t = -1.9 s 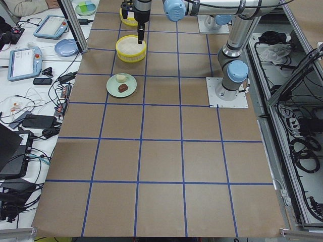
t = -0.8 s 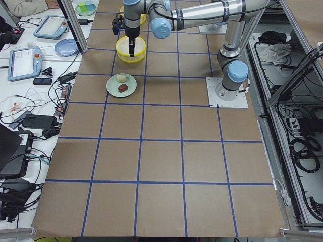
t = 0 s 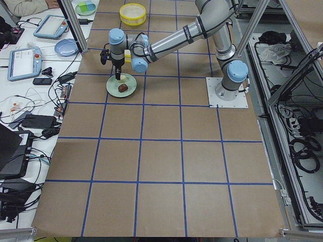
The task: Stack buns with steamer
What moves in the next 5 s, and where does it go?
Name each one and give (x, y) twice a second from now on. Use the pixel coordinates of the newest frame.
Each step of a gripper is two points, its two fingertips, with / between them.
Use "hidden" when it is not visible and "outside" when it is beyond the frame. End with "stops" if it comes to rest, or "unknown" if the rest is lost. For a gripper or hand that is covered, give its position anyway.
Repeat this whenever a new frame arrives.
pale yellow bun: (121, 78) (119, 79) (118, 79) (117, 70) (117, 53) (124, 48) (129, 48) (129, 48) (129, 48) hidden hidden
yellow steamer basket: (133, 14) (133, 14) (133, 14) (133, 14) (133, 14) (133, 14) (133, 13) (134, 11) (132, 11) (131, 20) (131, 30)
robot's left gripper: (119, 80)/(120, 69) (121, 82)/(121, 75) (120, 81)/(120, 79) (114, 74)/(114, 73) (117, 54)/(117, 53) (126, 46)/(126, 45) (130, 51)/(128, 45) (126, 55)/(123, 44) (119, 72)/(118, 61) (123, 86)/(119, 76) (126, 91)/(121, 82)
robot's right gripper: outside outside (135, 4)/outside (133, 7)/(133, 3) (134, 9)/(134, 5) (134, 9)/(134, 7) (134, 8)/(134, 7) (134, 5)/(134, 4) (133, 3)/(133, 3) (132, 11)/(132, 10) (134, 23)/(134, 22)

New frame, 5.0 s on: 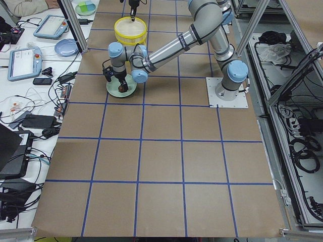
brown bun: (123, 88) (123, 89) (119, 83) (116, 75) (117, 66) (118, 57) (121, 56) (122, 53) (124, 50) (126, 48) (129, 45)
yellow steamer basket: (131, 30) (131, 37) (131, 39) (131, 40) stops
robot's left gripper: (126, 91)/(121, 82) (126, 92)/(122, 85) (122, 87)/(121, 86) (115, 75)/(115, 73) (115, 63)/(115, 62) (119, 58)/(119, 57) (122, 58)/(122, 57) (123, 57)/(122, 56) (125, 51)/(124, 50) (128, 48)/(127, 47) (130, 45)/(130, 45)
robot's right gripper: (134, 22)/(134, 22) (135, 29)/(135, 28) (134, 31)/(134, 31) (133, 32)/(134, 31) (134, 33)/(134, 33) (134, 33)/(134, 32) (134, 33)/(134, 32) (134, 33)/(135, 32) (134, 33)/(135, 32) (132, 33)/(134, 28) (135, 16)/(137, 10)

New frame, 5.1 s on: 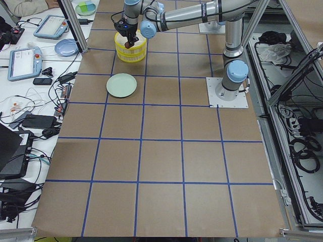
brown bun: (129, 44) (130, 41) (131, 38) (133, 35) (134, 36) (133, 40) stops
robot's left gripper: (130, 45)/(130, 44) (129, 42)/(128, 41) (133, 38)/(132, 37) (136, 39)/(130, 32) (136, 39)/(129, 29) (134, 45)/(129, 34) (133, 50)/(131, 41) (135, 52)/(132, 42) (141, 49)/(139, 38) (143, 51)/(142, 40) (144, 51)/(142, 41)
robot's right gripper: (138, 10)/(140, 3) outside outside outside stops

